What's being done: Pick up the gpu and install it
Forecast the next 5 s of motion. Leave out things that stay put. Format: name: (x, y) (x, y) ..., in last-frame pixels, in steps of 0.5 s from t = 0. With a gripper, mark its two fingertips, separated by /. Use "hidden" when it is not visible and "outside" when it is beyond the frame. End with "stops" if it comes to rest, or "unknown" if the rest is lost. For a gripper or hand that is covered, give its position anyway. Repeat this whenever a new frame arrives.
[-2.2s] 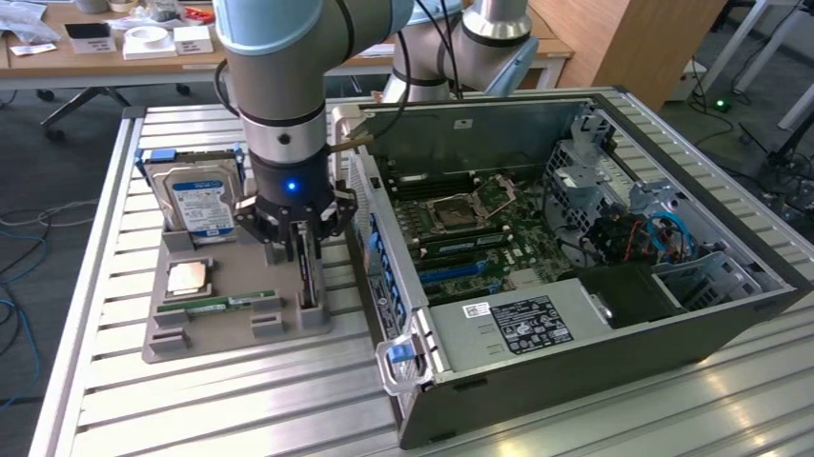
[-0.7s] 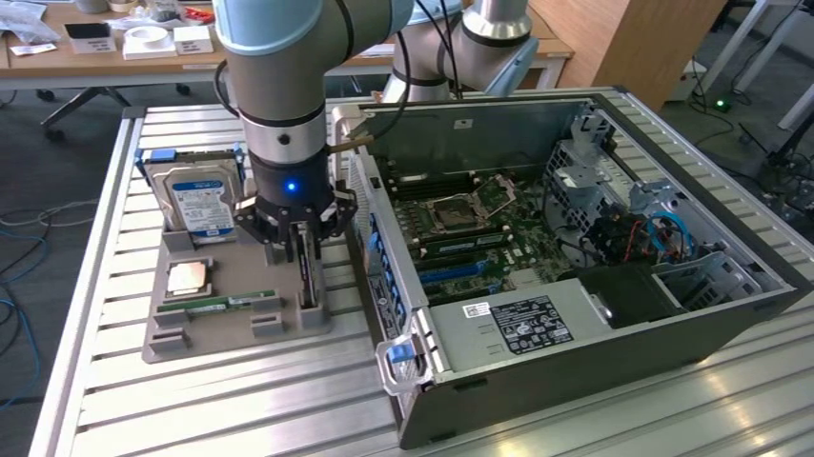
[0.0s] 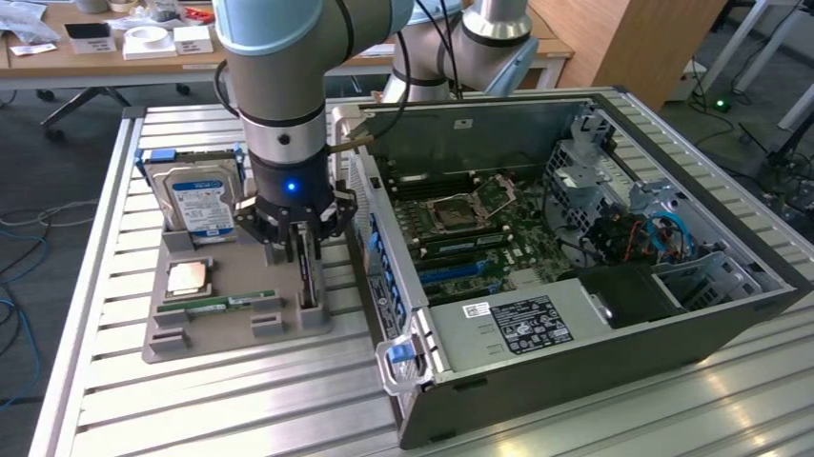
black two-finger gripper: (290, 261)/(319, 258) (294, 261)/(315, 259) (295, 261)/(313, 259) (295, 261)/(313, 259) (295, 261)/(313, 258) (296, 260)/(313, 258) (296, 260)/(313, 257) (296, 259)/(313, 257) (296, 256)/(313, 253) (295, 251)/(313, 249) (293, 245)/(312, 242)

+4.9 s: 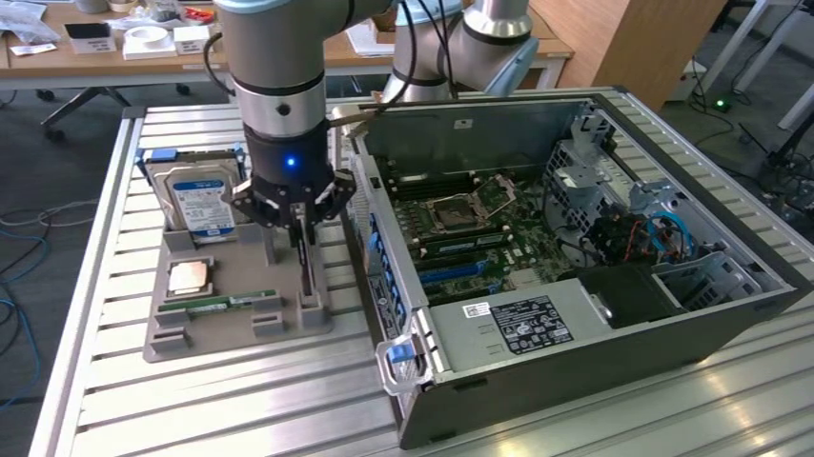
graphics card: (304, 250) (302, 243) (301, 233) (300, 223) (299, 213) (298, 203) (297, 194) (296, 187) (296, 183) (296, 180) (296, 175)
black two-finger gripper: (294, 246)/(312, 244) (292, 238)/(311, 235) (292, 229)/(311, 226) (291, 219)/(310, 217) (289, 210)/(309, 208) (288, 201)/(309, 199) (287, 192)/(308, 190) (286, 185)/(308, 183) (286, 183)/(307, 180) (285, 180)/(307, 177) (285, 176)/(307, 173)

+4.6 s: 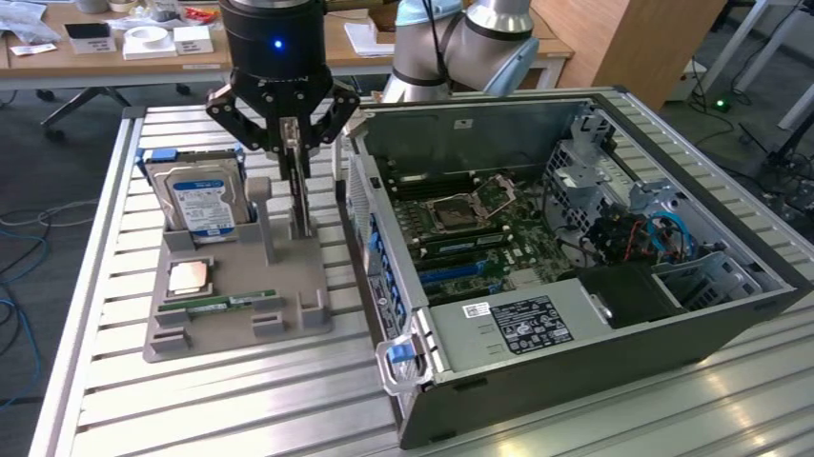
graphics card: (296, 179) (296, 175) (295, 170) (295, 166) (294, 161) stops
black two-finger gripper: (285, 179)/(307, 176) (284, 175)/(307, 173) (284, 171)/(307, 169) (283, 167)/(306, 164) (282, 163)/(305, 160) stops

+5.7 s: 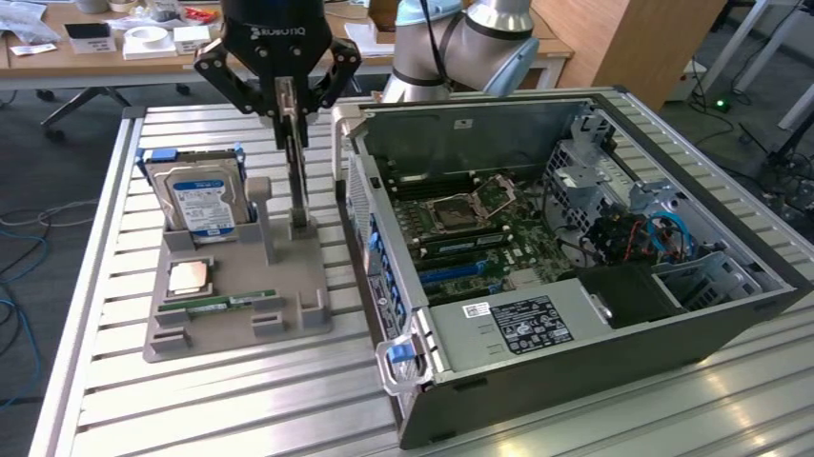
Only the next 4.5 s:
graphics card: (293, 145) (292, 139) (291, 136) (293, 136) (297, 136) (305, 135) (319, 133) (334, 132) (352, 131) (374, 129)
black two-finger gripper: (281, 149)/(304, 146) (280, 144)/(304, 141) (280, 141)/(304, 138) (281, 141)/(305, 138) (285, 141)/(310, 138) (293, 140)/(318, 137) (307, 139)/(331, 136) (322, 138)/(346, 135) (340, 136)/(362, 133) (360, 135)/(383, 132)

